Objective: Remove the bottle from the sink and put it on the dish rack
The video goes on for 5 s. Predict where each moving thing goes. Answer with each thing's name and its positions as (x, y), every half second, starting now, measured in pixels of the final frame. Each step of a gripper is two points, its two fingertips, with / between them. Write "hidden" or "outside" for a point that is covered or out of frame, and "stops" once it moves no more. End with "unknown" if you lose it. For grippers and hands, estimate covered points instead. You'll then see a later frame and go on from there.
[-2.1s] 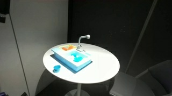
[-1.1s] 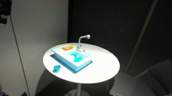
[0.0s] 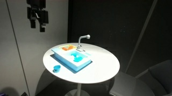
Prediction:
gripper: (42, 32)/(34, 29) (57, 34)/(47, 31) (69, 38)/(58, 35) (76, 41)/(65, 39) (79, 45)/(69, 43) (79, 47)/(70, 46) (77, 50)/(68, 48) (77, 53)/(67, 52) (77, 55)/(68, 53) stops

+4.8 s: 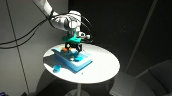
small cream bottle: (72, 57) (72, 57) (72, 57) (72, 57) (72, 57) (72, 58) (71, 57) (70, 56) (70, 55) (69, 54) (68, 53)
gripper: (78, 55)/(69, 53) (77, 55)/(68, 53) (77, 55)/(69, 54) (76, 57)/(68, 56) (75, 59)/(67, 58) (74, 59)/(68, 58) (72, 60)/(70, 59) (72, 60)/(70, 59) (71, 59)/(69, 58) (71, 57)/(69, 57) (70, 56)/(68, 55)

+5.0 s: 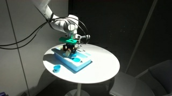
small cream bottle: (68, 53) (67, 50) (67, 48) (65, 46) (62, 47) (60, 46) (59, 41) (59, 36) (60, 33) stops
gripper: (70, 56)/(68, 55) (69, 54)/(67, 53) (69, 51)/(67, 50) (67, 50)/(65, 50) (64, 51)/(62, 51) (63, 50)/(61, 50) (62, 46)/(60, 45) (63, 40)/(60, 40) (64, 38)/(62, 37) stops

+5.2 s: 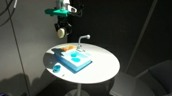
small cream bottle: (62, 33) (62, 33) (61, 32) (60, 31) (59, 29) (59, 30) (61, 32) (63, 34) (66, 35) (66, 37) (66, 39)
gripper: (65, 38)/(63, 37) (65, 38)/(63, 37) (65, 38)/(63, 37) (64, 36)/(62, 36) (63, 34)/(60, 33) (62, 35)/(60, 35) (64, 37)/(62, 37) (66, 38)/(63, 38) (68, 38)/(66, 38) (68, 41)/(66, 40) (67, 42)/(65, 42)

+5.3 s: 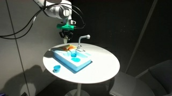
small cream bottle: (66, 39) (69, 47) (70, 48) stops
gripper: (68, 42)/(65, 42) (70, 41)/(63, 40) (71, 41)/(62, 40) (70, 40)/(61, 39) (67, 37)/(59, 36) (64, 35)/(55, 34) (60, 34)/(51, 32) (56, 34)/(47, 32) (53, 34)/(44, 32) (51, 33)/(41, 30) (48, 34)/(39, 31)

